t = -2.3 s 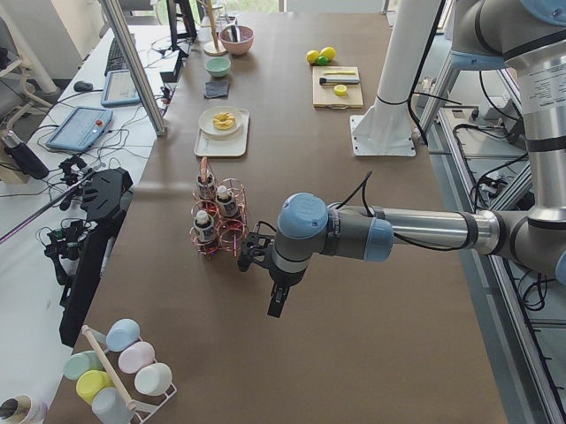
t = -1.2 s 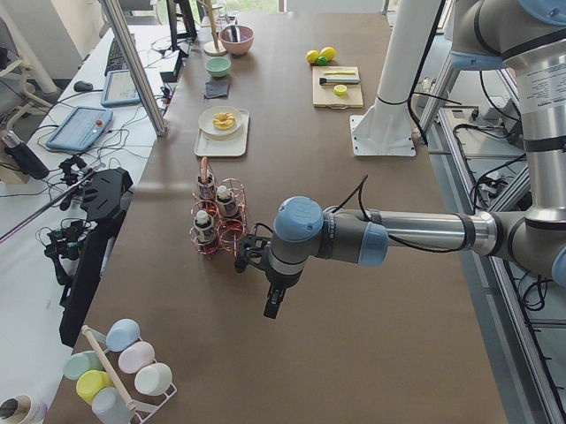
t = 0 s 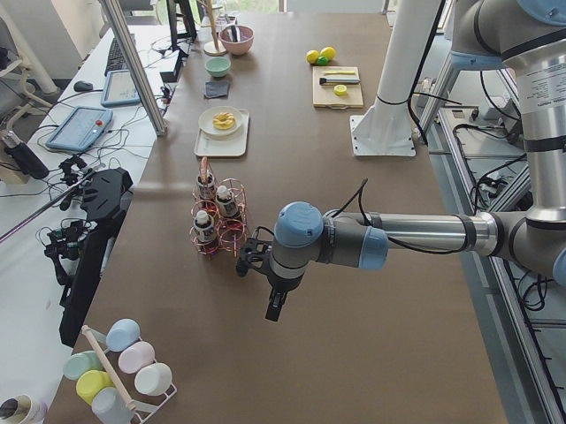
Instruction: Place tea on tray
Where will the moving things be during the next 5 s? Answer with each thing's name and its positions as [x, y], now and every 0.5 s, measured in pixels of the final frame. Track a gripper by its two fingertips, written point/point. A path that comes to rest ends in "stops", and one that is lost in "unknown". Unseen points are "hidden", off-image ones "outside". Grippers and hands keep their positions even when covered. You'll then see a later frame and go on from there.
robot's left gripper: [273, 315]/[283, 283] [274, 317]/[283, 286] [271, 305]/[280, 274] [249, 256]/[257, 227] [232, 215]/[240, 191] [233, 197]/[238, 175] [226, 198]/[232, 177] [224, 202]/[229, 183] [223, 201]/[227, 186] stops

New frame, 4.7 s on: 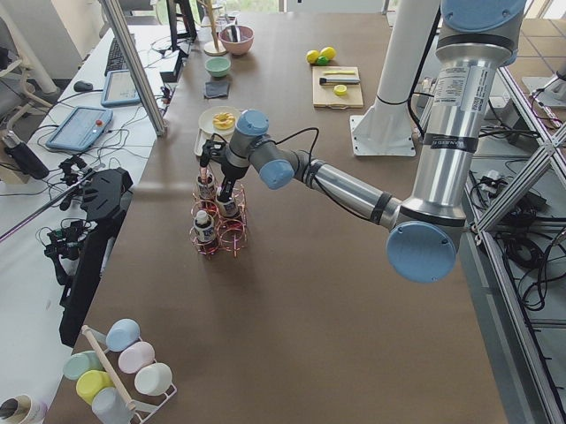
tea bottle with white cap: [228, 207] [228, 203] [228, 200] [232, 190] [248, 164] [261, 144] [270, 128] [278, 118] [284, 121] [289, 123] [290, 123]
robot's left gripper: [222, 200]/[225, 187] [221, 199]/[224, 187] [220, 196]/[222, 188] [218, 179]/[220, 171] [234, 153]/[235, 145] [255, 115]/[254, 109] [255, 104]/[255, 98] [276, 104]/[276, 98] [283, 106]/[283, 101] [285, 107]/[285, 101] [285, 106]/[286, 93]

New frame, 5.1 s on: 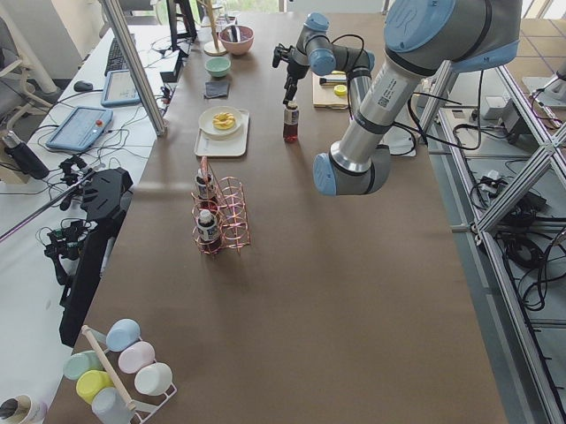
tea bottle with white cap: [290, 123] [290, 123] [290, 123] [290, 123] [290, 123] [290, 123] [290, 123] [290, 123] [275, 121] [247, 118] [224, 122]
robot's left gripper: [284, 105]/[286, 92] [274, 116]/[277, 102] [260, 137]/[265, 122] [254, 150]/[261, 133] [251, 165]/[259, 147] [250, 168]/[258, 151] [250, 168]/[258, 151] [249, 168]/[258, 151] [249, 169]/[257, 151] [248, 181]/[256, 162] [249, 215]/[253, 193]
robot's right gripper: [290, 7]/[286, 3] [284, 19]/[284, 15] [293, 50]/[295, 46] [293, 79]/[294, 72] [295, 96]/[294, 86] [291, 105]/[290, 94] [292, 107]/[291, 97] [293, 108]/[292, 101] [289, 105]/[288, 100] [260, 97]/[261, 93] [224, 106]/[225, 101]

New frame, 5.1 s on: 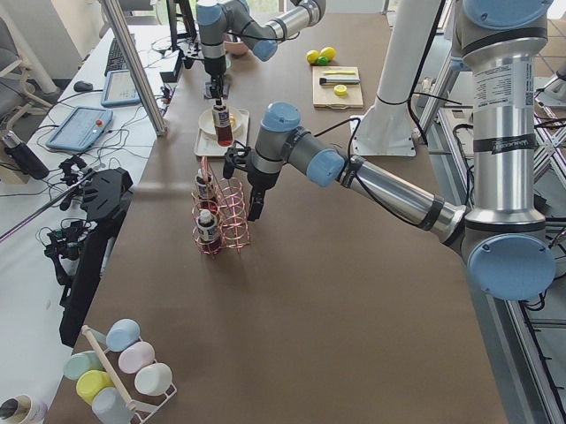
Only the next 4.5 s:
robot's left gripper: [250, 219]/[254, 196] [257, 230]/[259, 206] [262, 234]/[263, 208] [262, 235]/[263, 209] [261, 240]/[263, 214] [260, 262]/[265, 234] [263, 271]/[268, 243] [261, 273]/[267, 244] [264, 276]/[269, 247] [267, 291]/[269, 260]
robot's right gripper: [222, 107]/[223, 103] [217, 112]/[219, 107] [216, 115]/[217, 111] [214, 117]/[217, 108] [210, 99]/[211, 88] [230, 65]/[228, 56] [251, 39]/[247, 31] [266, 16]/[263, 8] [279, 10]/[276, 3] [280, 8]/[276, 1]

